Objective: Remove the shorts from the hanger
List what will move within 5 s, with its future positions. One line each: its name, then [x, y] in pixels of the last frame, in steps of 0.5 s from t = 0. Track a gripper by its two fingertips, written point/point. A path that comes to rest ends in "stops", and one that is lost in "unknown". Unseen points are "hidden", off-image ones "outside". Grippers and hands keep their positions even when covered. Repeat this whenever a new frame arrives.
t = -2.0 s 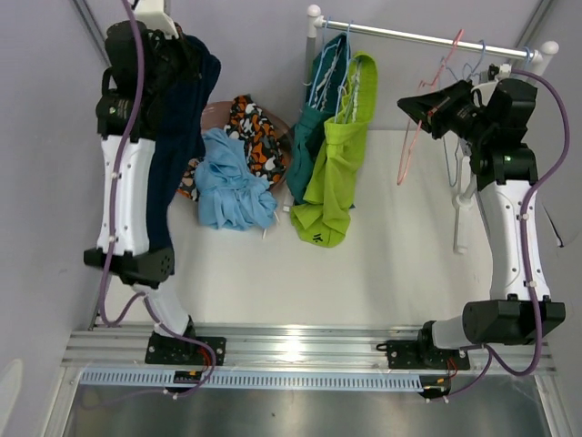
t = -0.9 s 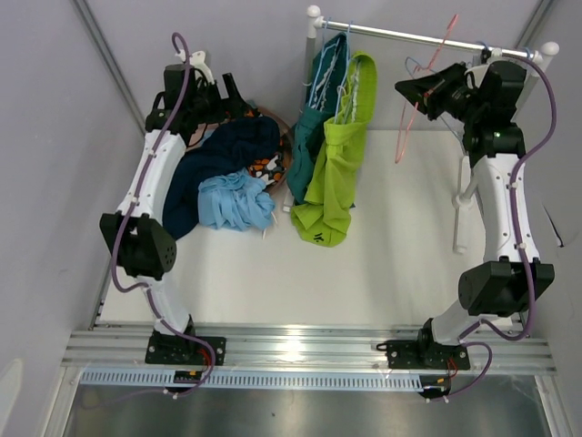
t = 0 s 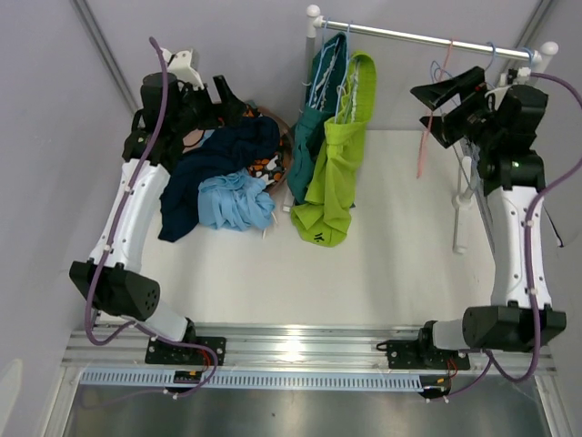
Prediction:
lime green shorts: [337, 159] [337, 159] [337, 159] [337, 161] [334, 164] [335, 165] [343, 160] [346, 163] [367, 170] [351, 200] [372, 181]
pink wire hanger: [434, 109] [437, 94] [427, 102] [442, 109] [431, 105] [424, 101] [431, 105] [429, 106] [455, 111] [456, 114] [461, 113]
blue wire hanger: [346, 86] [346, 86] [346, 86] [346, 86] [346, 86] [352, 83] [370, 76] [365, 85] [385, 97] [381, 106] [396, 107]
robot's left gripper: [215, 108]/[245, 106] [211, 123]/[242, 122] [212, 133]/[242, 133] [214, 136]/[244, 136] [217, 142]/[246, 142] [258, 150]/[285, 161] [296, 152]/[314, 178] [334, 175]/[349, 201] [344, 186]/[344, 186] [327, 249]/[329, 251] [346, 225]/[346, 225]
robot's right gripper: [413, 90]/[422, 118] [398, 81]/[414, 106] [348, 80]/[368, 103] [337, 77]/[356, 98] [329, 87]/[330, 88] [337, 83]/[338, 83] [352, 81]/[352, 81] [342, 88]/[342, 89] [351, 96]/[351, 96] [374, 91]/[374, 92] [381, 94]/[382, 94]

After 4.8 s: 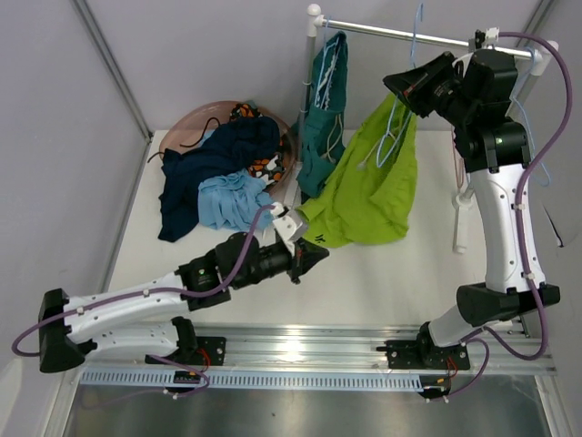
lime green shorts: [369, 184] [378, 175] [366, 188] [353, 184] [331, 187] [259, 165] [213, 120] [223, 115] [230, 126] stops
pink wire hanger: [466, 117] [452, 105] [451, 102] [453, 100] [457, 105] [460, 112] [459, 114] [454, 114] stops
blue wire hanger: [400, 98] [387, 127] [387, 140] [427, 159] [429, 148] [407, 127] [405, 115] [414, 93] [427, 84] [427, 104] [437, 114]
robot's left gripper: [328, 251]/[328, 251] [350, 192]/[376, 215] [367, 207]/[390, 230] [395, 159]/[397, 160] [347, 188]/[349, 189] [216, 82]/[218, 83] [201, 34]/[203, 34] [200, 80]/[230, 76] [203, 112]/[231, 106] [201, 106]/[233, 102] [199, 112]/[231, 109]
robot's right gripper: [387, 80]/[387, 80] [368, 110]/[368, 110] [366, 115]/[366, 116] [387, 128]/[387, 129] [414, 126]/[414, 126] [390, 109]/[390, 109] [389, 96]/[389, 97] [395, 76]/[395, 77] [411, 73]/[411, 74] [411, 83]/[408, 93] [446, 77]/[446, 110]

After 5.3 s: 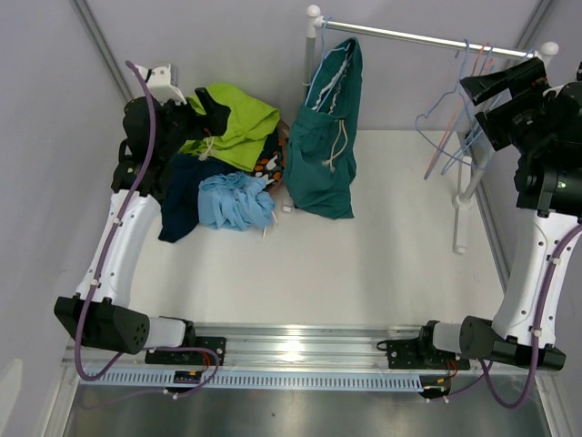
teal shorts: [324, 139] [324, 139] [324, 139] [324, 139] [324, 139] [328, 140] [332, 142] [335, 152] [339, 167] [333, 187] [323, 188]
blue wire hanger: [447, 114] [437, 78] [448, 105] [439, 106] [441, 113] [444, 111] [446, 109] [451, 109] [459, 111] [458, 113] [445, 109]
blue wire hanger: [326, 73] [326, 73] [326, 73] [326, 73] [328, 72] [336, 70] [344, 69] [351, 72] [373, 83] [389, 106] [378, 145]
robot's left gripper: [196, 110]/[228, 108] [199, 116]/[231, 114] [210, 130]/[241, 129] [225, 140]/[256, 143] [227, 143]/[258, 146] [240, 146]/[268, 153] [288, 157]/[307, 181] [314, 168]/[331, 187] [332, 206]/[332, 206] [325, 228]/[325, 228] [325, 135]/[325, 135]
robot's right gripper: [464, 80]/[478, 112] [413, 100]/[445, 121] [318, 88]/[350, 100] [302, 76]/[331, 87] [298, 79]/[315, 86] [312, 83]/[312, 83] [328, 68]/[329, 69] [330, 83]/[331, 83] [358, 90]/[358, 91] [393, 77]/[393, 77] [377, 128]/[377, 129]

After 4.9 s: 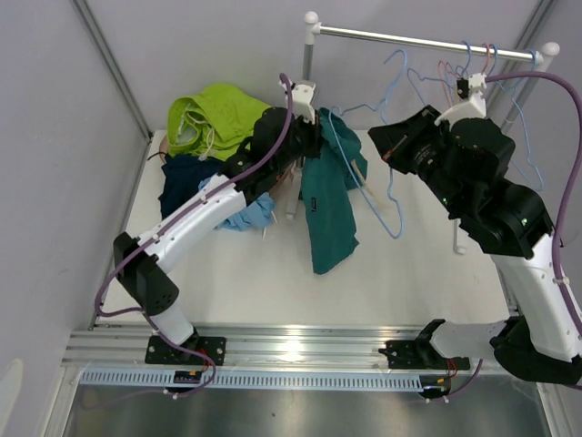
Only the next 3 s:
teal shorts: [331, 187] [258, 200] [192, 137] [189, 135] [194, 142] [199, 143] [205, 139]
blue wire hanger: [375, 150] [406, 101] [394, 99] [397, 107] [405, 112] [410, 107] [404, 98]
robot's left gripper: [327, 132]/[327, 132] [242, 121]/[242, 121] [179, 25]/[179, 25] [218, 101]/[228, 96] [237, 140]/[261, 131] [225, 111]/[254, 106] [200, 173]/[232, 174]
robot's right gripper: [372, 130]/[372, 130] [408, 86]/[408, 87] [394, 86]/[395, 86] [397, 99]/[397, 99] [404, 102]/[404, 102] [397, 93]/[424, 116] [431, 160]/[458, 176]

